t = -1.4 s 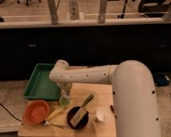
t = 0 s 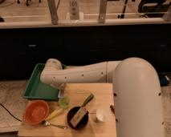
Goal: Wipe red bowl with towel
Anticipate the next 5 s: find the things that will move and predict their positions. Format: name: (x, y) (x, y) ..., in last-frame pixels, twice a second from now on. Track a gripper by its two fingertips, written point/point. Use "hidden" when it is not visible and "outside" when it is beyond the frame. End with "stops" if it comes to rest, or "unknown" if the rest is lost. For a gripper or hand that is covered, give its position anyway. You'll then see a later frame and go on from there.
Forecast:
small grey towel: (61, 93) (57, 96) (53, 100) (49, 103) (45, 107) (42, 108) (40, 109) (36, 108) (34, 111) (34, 116) (32, 113)
robot's right gripper: (63, 90)/(62, 90) (55, 92)/(54, 92) (49, 97)/(48, 97) (46, 101)/(45, 101) (44, 104)/(43, 104) (42, 105)/(41, 106) (40, 107)/(38, 107) (36, 105)/(34, 106) (27, 111)/(26, 111) (32, 115)/(31, 115) (39, 107)/(38, 107)

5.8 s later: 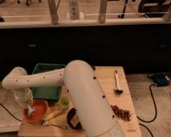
small grey towel: (30, 110) (33, 114) (38, 109) (35, 105) (30, 111) (35, 111) (40, 105) (40, 102) stops
robot's right gripper: (29, 108)/(27, 109) (30, 113)/(29, 114) (37, 107)/(35, 108) (32, 103)/(31, 104) (25, 111)/(24, 112) (34, 111)/(33, 112) (39, 101)/(38, 102) (38, 99)/(37, 100) stops

